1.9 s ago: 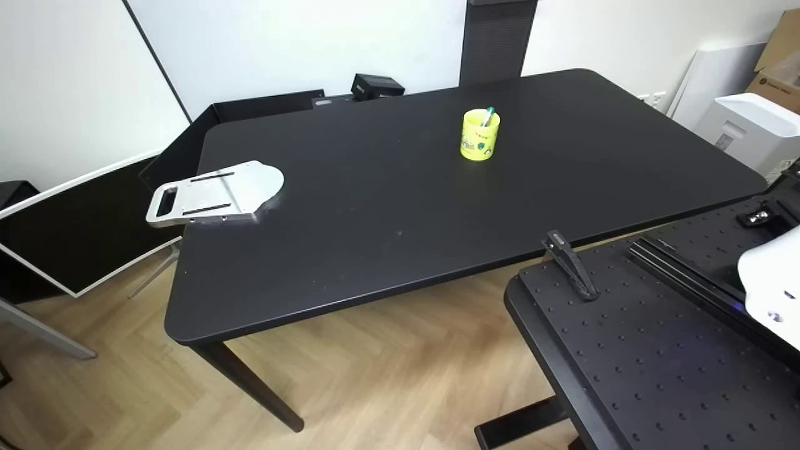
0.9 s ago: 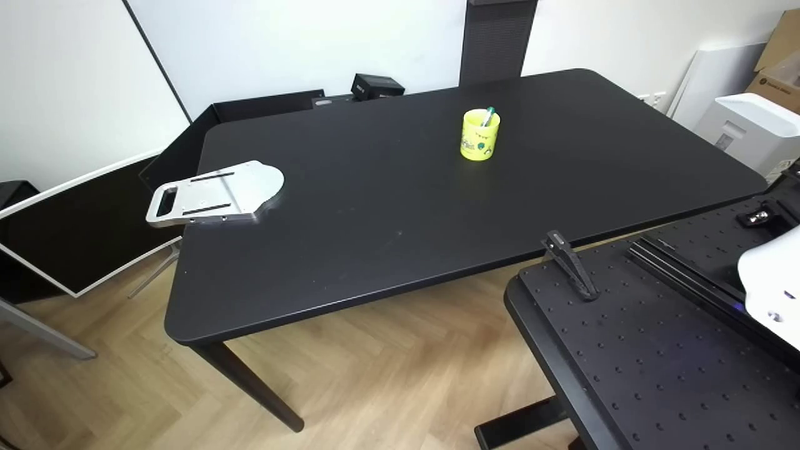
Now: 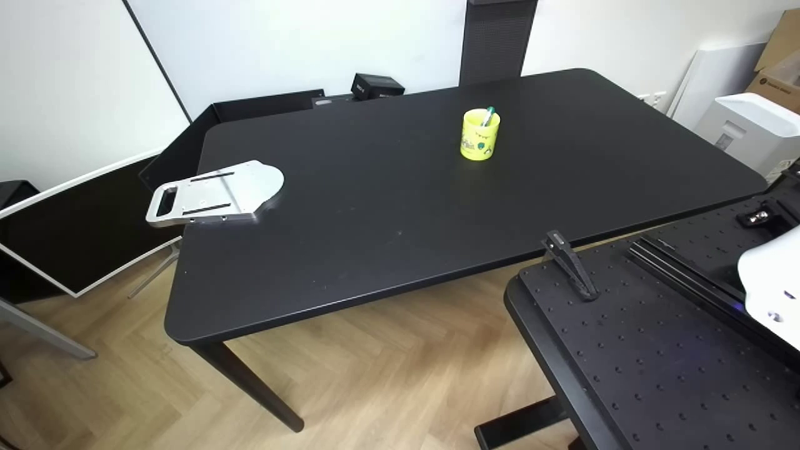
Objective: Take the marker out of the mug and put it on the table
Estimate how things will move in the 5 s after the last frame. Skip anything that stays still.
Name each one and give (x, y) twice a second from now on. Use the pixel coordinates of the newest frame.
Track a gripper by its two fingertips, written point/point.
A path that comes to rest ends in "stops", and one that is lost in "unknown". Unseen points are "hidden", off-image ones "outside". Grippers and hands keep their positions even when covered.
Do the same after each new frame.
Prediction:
black robot gripper: outside outside outside (511, 1)/(544, 8) (512, 2)/(545, 8) (509, 27)/(541, 33) (498, 60)/(527, 67) (485, 82)/(511, 90) (482, 92)/(504, 101) (482, 98)/(503, 106) (481, 101)/(501, 109)

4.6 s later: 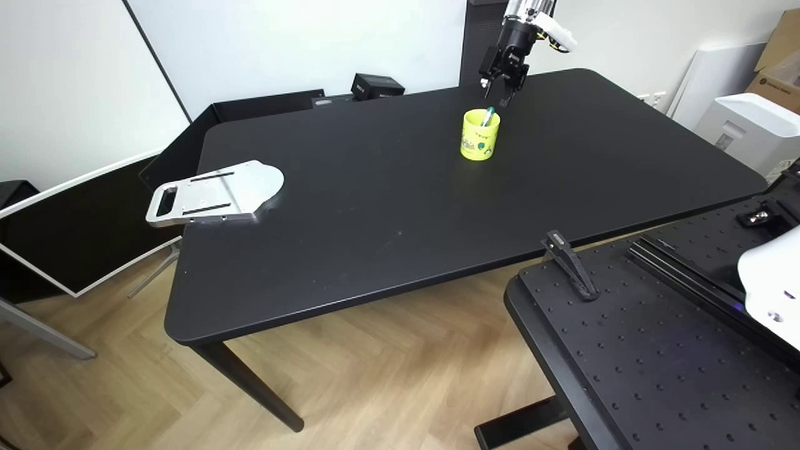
green and white marker: (481, 130) (480, 130) (477, 130) (476, 120) (476, 97) (471, 70) (466, 61) (465, 76) (464, 88) (463, 97) (461, 106)
black robot gripper: (482, 99)/(502, 106) (482, 103)/(499, 109) (483, 106)/(492, 110) (482, 98)/(489, 101) (481, 73)/(488, 77) (477, 45)/(483, 49) (472, 39)/(480, 42) (472, 58)/(479, 61) (469, 63)/(481, 66) (465, 61)/(485, 65) (461, 59)/(489, 63)

